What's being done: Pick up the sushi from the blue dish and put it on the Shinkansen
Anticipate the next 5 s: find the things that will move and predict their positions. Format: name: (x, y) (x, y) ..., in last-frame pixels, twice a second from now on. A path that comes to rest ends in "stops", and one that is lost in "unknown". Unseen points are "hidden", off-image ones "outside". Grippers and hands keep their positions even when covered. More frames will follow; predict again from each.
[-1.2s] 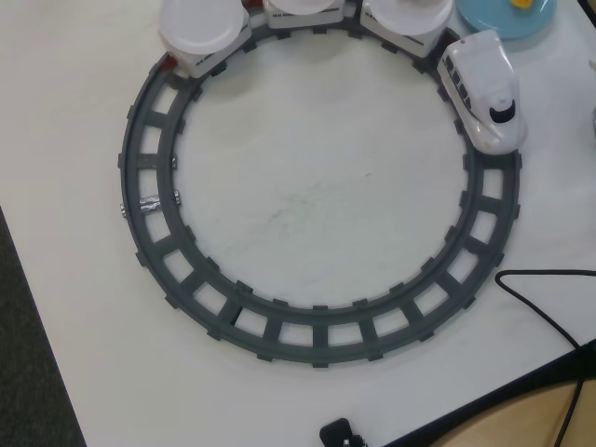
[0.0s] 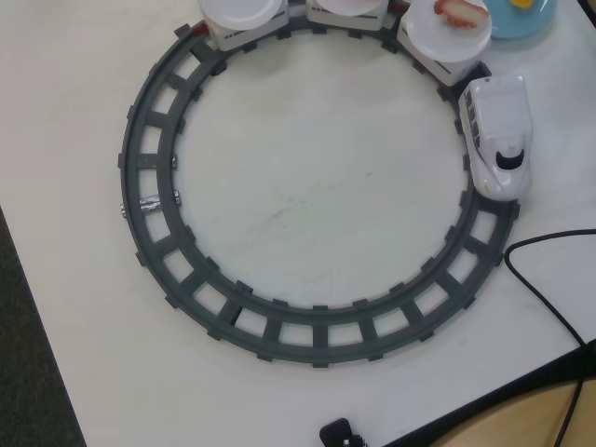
white toy Shinkansen train with plate cars: (395, 58) (408, 68) (421, 79) (430, 91) (440, 104) (447, 118) (452, 131) (456, 143) (459, 155) (459, 167) (459, 180)
red and white octopus sushi: (461, 12) (475, 27) (490, 43) (500, 60) (510, 78) (517, 98) (521, 119) (523, 139) (525, 160) (522, 181) (517, 203)
striped orange salmon sushi: hidden hidden (399, 0) (413, 4) (426, 9) (441, 19) (454, 32) (466, 46) (479, 60) (488, 78) (496, 96)

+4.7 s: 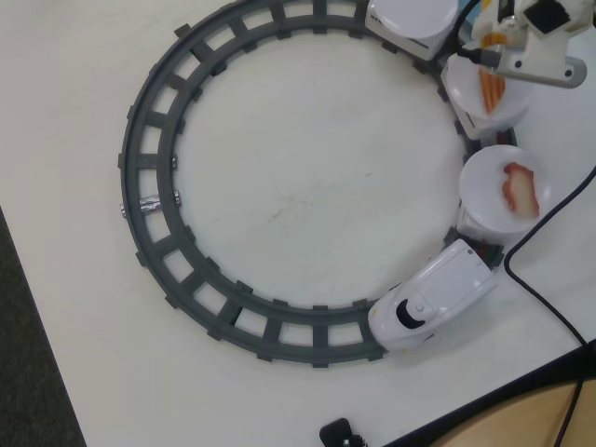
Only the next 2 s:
white toy Shinkansen train with plate cars: (459, 172) (458, 184) (456, 197) (452, 208) (448, 219)
red and white octopus sushi: (521, 190) (514, 211) (507, 231) (497, 245) (488, 259)
striped orange salmon sushi: (492, 86) (498, 102) (503, 118) (505, 133) (506, 147)

